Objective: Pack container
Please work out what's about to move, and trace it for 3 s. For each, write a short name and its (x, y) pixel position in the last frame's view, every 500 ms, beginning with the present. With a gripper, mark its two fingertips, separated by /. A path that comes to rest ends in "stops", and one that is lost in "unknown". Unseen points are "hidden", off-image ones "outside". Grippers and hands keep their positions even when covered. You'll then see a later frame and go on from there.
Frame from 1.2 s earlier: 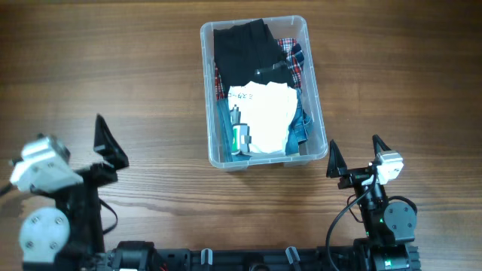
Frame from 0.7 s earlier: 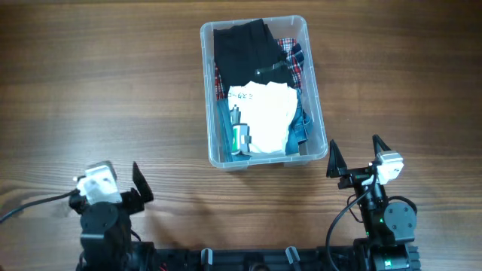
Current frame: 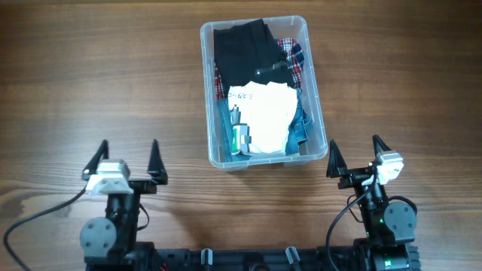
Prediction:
robot's left gripper: (106, 140)/(152, 139) (133, 142)/(173, 147) (134, 142)/(174, 147) (127, 143)/(168, 145) stops

